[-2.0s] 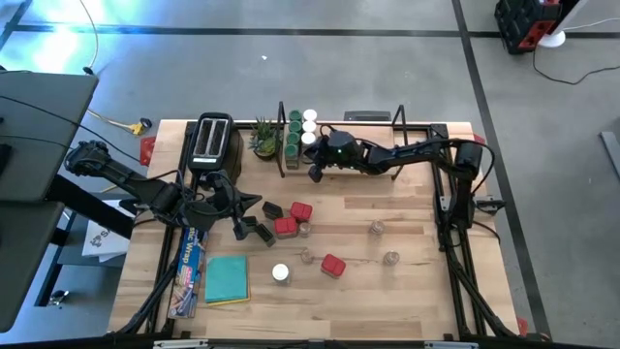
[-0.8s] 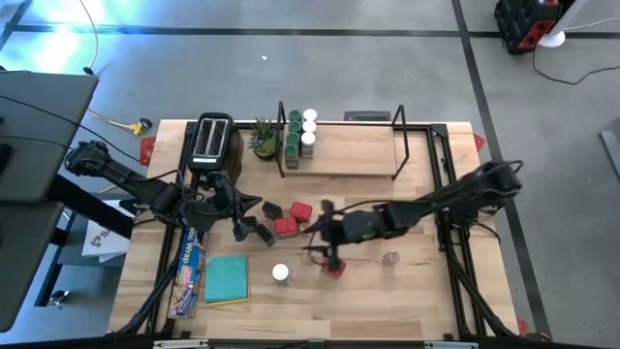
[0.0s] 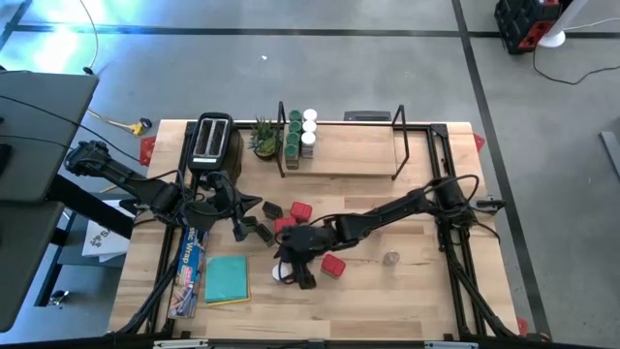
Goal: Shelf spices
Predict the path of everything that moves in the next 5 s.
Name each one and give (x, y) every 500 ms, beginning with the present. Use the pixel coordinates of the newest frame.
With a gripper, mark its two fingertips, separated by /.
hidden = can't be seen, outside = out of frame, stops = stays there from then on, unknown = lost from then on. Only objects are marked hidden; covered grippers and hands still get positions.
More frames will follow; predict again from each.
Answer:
white-capped spice bottle: (281, 275) (281, 275) (282, 268) (292, 226) (308, 166) (309, 167) (308, 164) (308, 158) stops
robot's right gripper: (281, 281)/(275, 260) (278, 288)/(272, 268) (276, 281)/(274, 267) (288, 218)/(287, 203) (302, 171)/(301, 159) (303, 171)/(302, 158) (302, 169)/(302, 155) (300, 162)/(299, 148) (303, 153)/(304, 139) (319, 161)/(321, 155) (315, 157)/(315, 157)

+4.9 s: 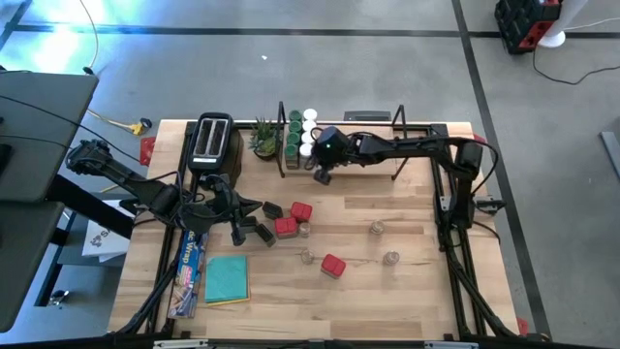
robot's right gripper: (315, 158)/(315, 158) (315, 154)/(315, 153) (308, 151)/(308, 151) (301, 145)/(301, 145) (305, 149)/(305, 149) (308, 149)/(308, 149) (302, 155)/(302, 155) (300, 164)/(300, 164) (296, 158)/(296, 158) (294, 160)/(294, 160) (297, 213)/(297, 211)

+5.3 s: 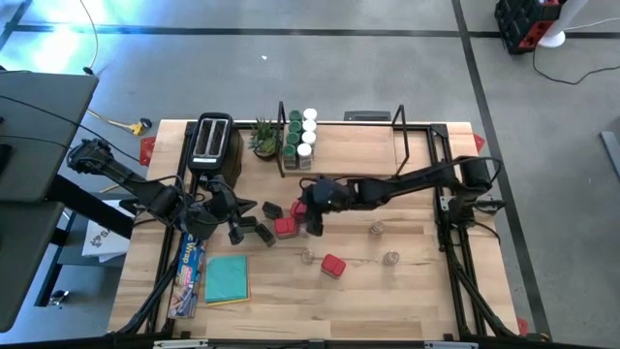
red-lidded spice tin: (300, 213) (301, 212) (301, 211) (312, 199) (321, 164) (329, 129) stops
robot's right gripper: (296, 215)/(298, 202) (299, 217)/(303, 200) (300, 214)/(303, 202) (316, 202)/(319, 190) (330, 155)/(333, 143) (326, 132)/(330, 121) (326, 133)/(329, 119) (334, 134)/(339, 122) (338, 140)/(341, 136) (338, 130)/(340, 126) (344, 126)/(347, 122)

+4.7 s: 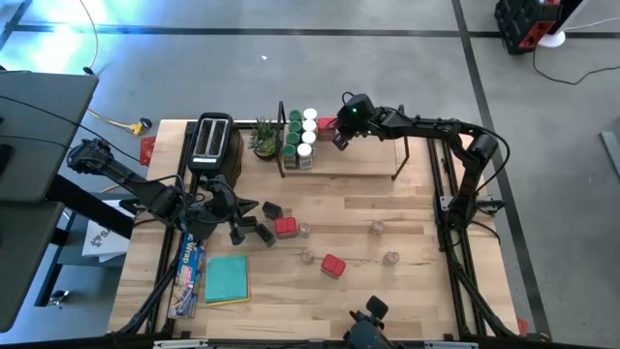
red-lidded spice tin: (332, 267) (332, 267) (332, 267) (332, 267) (332, 267) (331, 266) (333, 197) (334, 157) (333, 148) stops
robot's right gripper: (336, 128)/(339, 125) (342, 139)/(344, 136) (336, 258)/(335, 256) (327, 281)/(331, 265) (324, 274)/(332, 254) (325, 271)/(331, 257) (335, 201)/(337, 188) (327, 154)/(329, 143) (326, 150)/(330, 132) (340, 164)/(345, 147) (337, 155)/(341, 149)

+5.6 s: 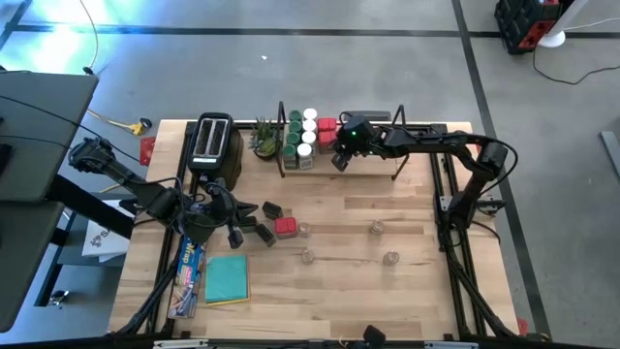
robot's left gripper: (258, 206)/(258, 206) (258, 206)/(258, 206) (258, 206)/(258, 206) (258, 206)/(259, 206) (258, 205)/(258, 205) (258, 205)/(258, 205) (257, 170)/(257, 170) (264, 156)/(264, 156) (270, 151)/(270, 151) (276, 145)/(276, 145) (275, 146)/(275, 146)
robot's right gripper: (333, 149)/(337, 143) (325, 159)/(329, 154) (335, 145)/(340, 140) (321, 141)/(326, 136) (326, 139)/(330, 133) (327, 134)/(332, 128) (323, 135)/(327, 129) (320, 145)/(324, 138) stops

